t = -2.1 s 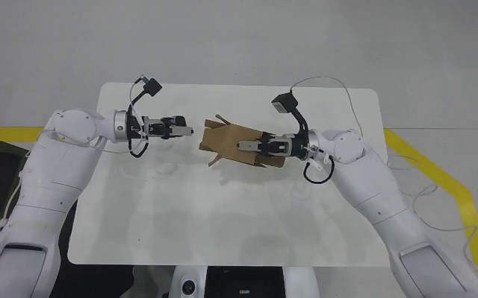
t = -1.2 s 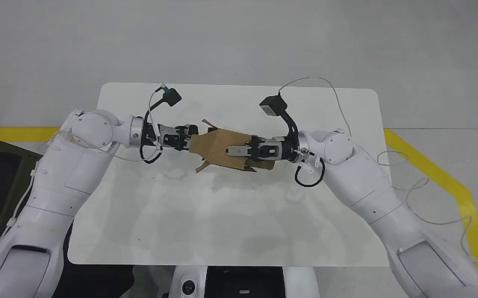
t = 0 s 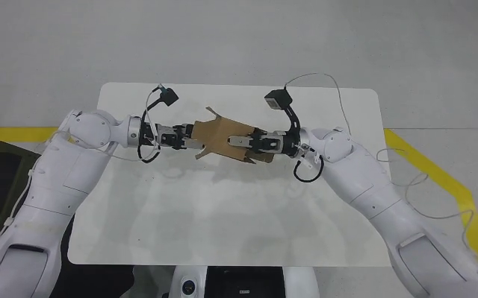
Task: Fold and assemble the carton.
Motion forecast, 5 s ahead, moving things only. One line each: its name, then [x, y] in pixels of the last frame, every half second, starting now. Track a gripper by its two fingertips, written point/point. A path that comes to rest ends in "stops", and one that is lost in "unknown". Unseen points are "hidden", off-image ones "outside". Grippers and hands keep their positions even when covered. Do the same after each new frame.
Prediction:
brown cardboard carton: [230, 139] [228, 140] [226, 143] [227, 149] [228, 156] [226, 158] [223, 153] [221, 151] [226, 148] [232, 145] [231, 143]
robot's left gripper: [194, 134]/[203, 146] [197, 135]/[205, 148] [198, 136]/[206, 149] [198, 136]/[206, 149] [189, 126]/[197, 137] [188, 125]/[196, 136] [195, 132]/[202, 145] [195, 131]/[202, 144] [191, 127]/[198, 139] [190, 118]/[196, 133] [187, 123]/[197, 138]
robot's right gripper: [228, 140]/[228, 140] [232, 134]/[232, 134] [222, 143]/[222, 143] [220, 143]/[220, 143] [223, 156]/[223, 156] [218, 163]/[218, 163] [218, 152]/[218, 152] [213, 154]/[213, 154] [222, 148]/[222, 148] [229, 144]/[229, 144] [225, 143]/[225, 143]

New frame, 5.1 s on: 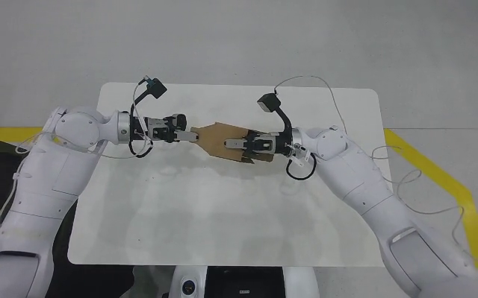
brown cardboard carton: [230, 142] [226, 145] [222, 148] [223, 149] [232, 152] [241, 156] stops
robot's left gripper: [185, 124]/[196, 138] [189, 127]/[199, 141] [194, 130]/[201, 145] [199, 133]/[205, 147] [186, 121]/[193, 135] [185, 116]/[195, 152] [196, 122]/[202, 169] [204, 132]/[209, 179] [204, 132]/[211, 178] [207, 140]/[218, 186] [211, 131]/[224, 175]
robot's right gripper: [224, 143]/[224, 143] [216, 149]/[216, 149] [209, 150]/[209, 150] [209, 149]/[209, 149] [222, 151]/[222, 151] [227, 157]/[227, 157] [224, 151]/[226, 153] [228, 151]/[231, 153] [242, 145]/[245, 146] [253, 142]/[253, 142] [252, 146]/[252, 146]

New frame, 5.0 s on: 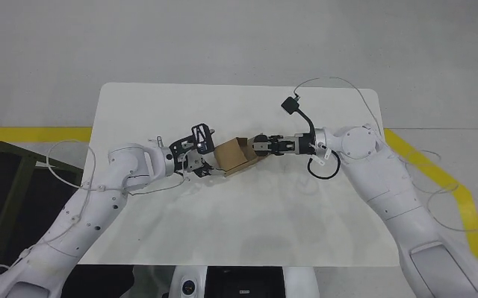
robot's left gripper: [211, 131]/[224, 175] [204, 121]/[219, 163] [211, 127]/[218, 172] [219, 127]/[225, 171] [225, 126]/[231, 169] [227, 129]/[232, 172] stops
robot's right gripper: [252, 146]/[252, 146] [251, 149]/[251, 149] [250, 152]/[250, 151] [254, 162]/[254, 162] [257, 176]/[257, 176] [249, 165]/[249, 165] [242, 160]/[242, 160] [243, 158]/[243, 158] [261, 156]/[261, 156] [250, 158]/[250, 159] [240, 160]/[241, 160]

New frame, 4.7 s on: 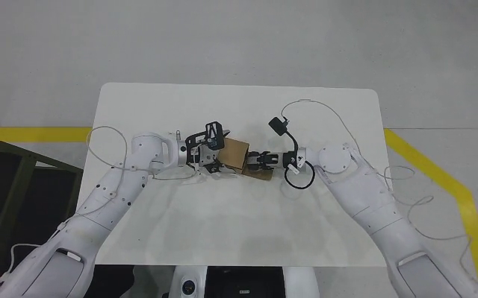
robot's right gripper: [246, 160]/[246, 160] [239, 159]/[239, 159] [239, 158]/[239, 158] [258, 160]/[258, 160] [272, 165]/[277, 167] [263, 169]/[269, 173] [247, 163]/[254, 166] [242, 155]/[250, 157] [246, 152]/[250, 155] stops

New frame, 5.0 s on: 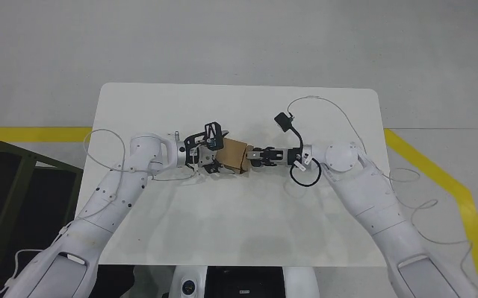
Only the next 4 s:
robot's left gripper: [226, 133]/[233, 175] [226, 133]/[233, 175] [226, 133]/[233, 175] [226, 133]/[233, 175] [226, 133]/[233, 175] [226, 133]/[233, 175] [226, 133]/[233, 175] [221, 130]/[229, 174] [193, 109]/[209, 150]
robot's right gripper: [246, 155]/[250, 156] [246, 156]/[249, 157] [240, 154]/[244, 156] [243, 154]/[247, 156] [252, 160]/[252, 160] [243, 164]/[244, 164] [241, 161]/[241, 161] [250, 158]/[250, 158] [276, 132]/[280, 126]

